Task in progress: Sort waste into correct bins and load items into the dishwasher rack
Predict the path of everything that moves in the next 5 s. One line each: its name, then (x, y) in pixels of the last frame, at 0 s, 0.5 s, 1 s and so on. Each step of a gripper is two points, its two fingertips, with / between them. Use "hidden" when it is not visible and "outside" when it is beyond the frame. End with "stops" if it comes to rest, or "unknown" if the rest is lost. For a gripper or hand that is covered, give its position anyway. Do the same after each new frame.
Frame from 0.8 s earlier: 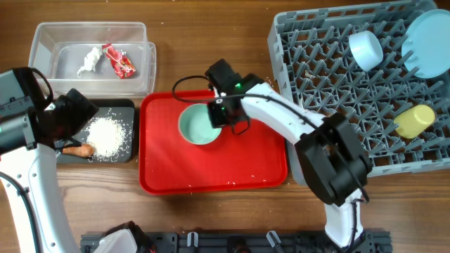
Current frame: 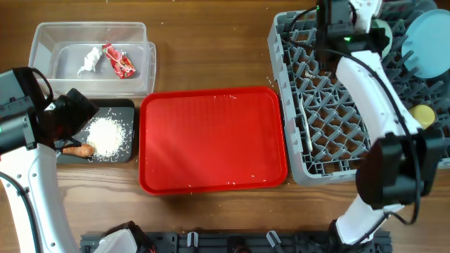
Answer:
pale green bowl: (377, 38) (351, 49) (345, 57) hidden hidden (311, 75) stops
robot's left gripper: (64, 136)/(90, 107) (64, 135)/(90, 106) (64, 135)/(90, 106) (64, 135)/(90, 106) (105, 105)/(140, 91) (112, 127)/(151, 119) (105, 144)/(146, 139) stops
robot's right gripper: (389, 40)/(389, 40) (360, 50)/(360, 50) (352, 65)/(354, 64) (306, 95)/(313, 94) (312, 69)/(345, 71) (324, 97)/(364, 96) (327, 121)/(367, 119) (333, 111)/(381, 103) (309, 133)/(348, 124) (307, 135)/(344, 127) (307, 135)/(344, 127)

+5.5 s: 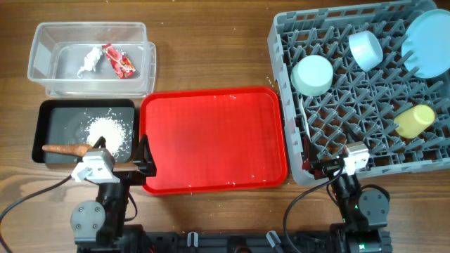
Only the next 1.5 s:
robot's left gripper: (104, 136)/(143, 134) (115, 134)/(152, 133) stops

